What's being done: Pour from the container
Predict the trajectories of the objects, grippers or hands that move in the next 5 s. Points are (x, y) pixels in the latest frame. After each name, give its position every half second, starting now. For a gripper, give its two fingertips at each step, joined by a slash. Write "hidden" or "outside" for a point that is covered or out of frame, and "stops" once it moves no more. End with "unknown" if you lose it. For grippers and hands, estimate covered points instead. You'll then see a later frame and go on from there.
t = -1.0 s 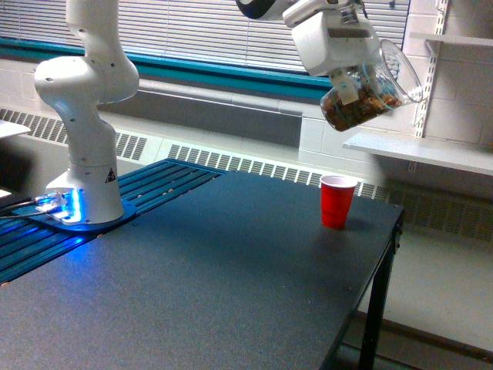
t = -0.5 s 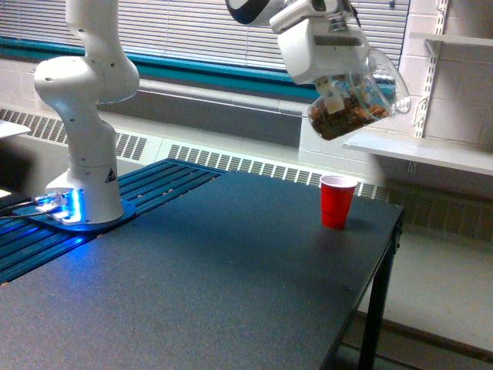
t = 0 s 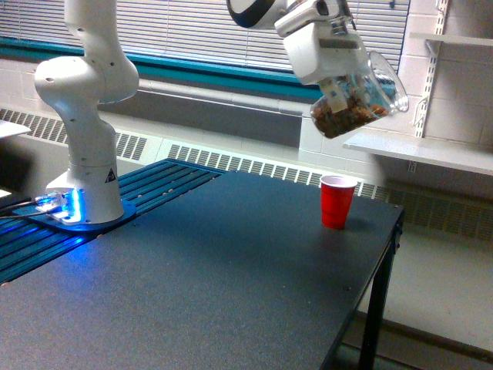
clear beaker with brown pieces: (359, 97) (371, 92) (367, 92) (355, 97) (337, 113) (328, 124) (319, 136) (318, 147) (320, 152) (322, 153) (324, 153)
gripper: (351, 112)/(353, 111) (366, 103)/(366, 103) (363, 101)/(362, 100) (350, 105)/(349, 105) (332, 119)/(331, 119) (321, 129)/(319, 129) (315, 140)/(314, 140) (314, 151)/(312, 150) (317, 155)/(315, 155) (318, 158)/(316, 158) (320, 158)/(318, 158)

